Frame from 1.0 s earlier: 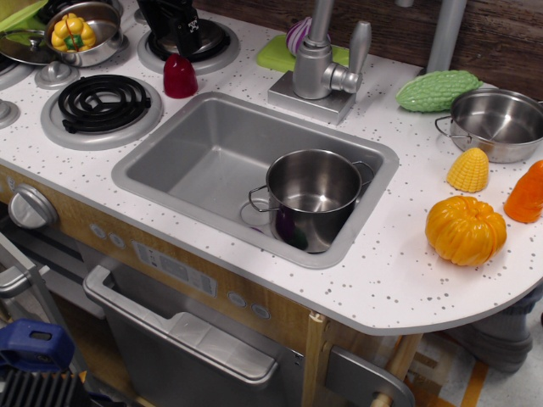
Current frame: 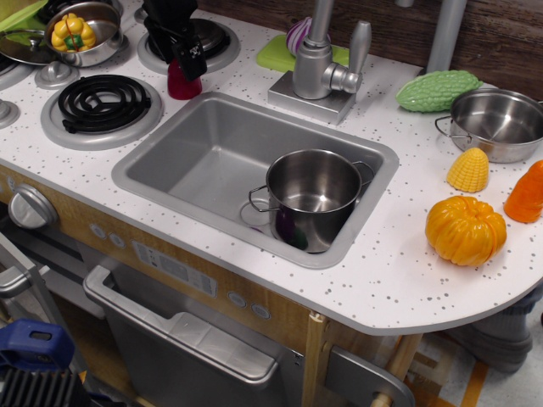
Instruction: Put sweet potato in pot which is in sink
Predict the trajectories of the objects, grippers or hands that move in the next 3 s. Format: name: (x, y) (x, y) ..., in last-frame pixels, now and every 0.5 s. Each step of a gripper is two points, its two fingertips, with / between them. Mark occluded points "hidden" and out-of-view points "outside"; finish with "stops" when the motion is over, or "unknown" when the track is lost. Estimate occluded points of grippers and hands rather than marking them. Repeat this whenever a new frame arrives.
dark red sweet potato piece: (183, 79) (182, 79) (182, 79) (209, 69) (220, 67) (280, 116) (302, 146)
black robot gripper: (170, 64)/(193, 81) (165, 78)/(188, 93) (165, 81)/(187, 95) (190, 67)/(214, 83) (197, 69)/(231, 79) (256, 122)/(298, 131) (277, 153)/(323, 158)

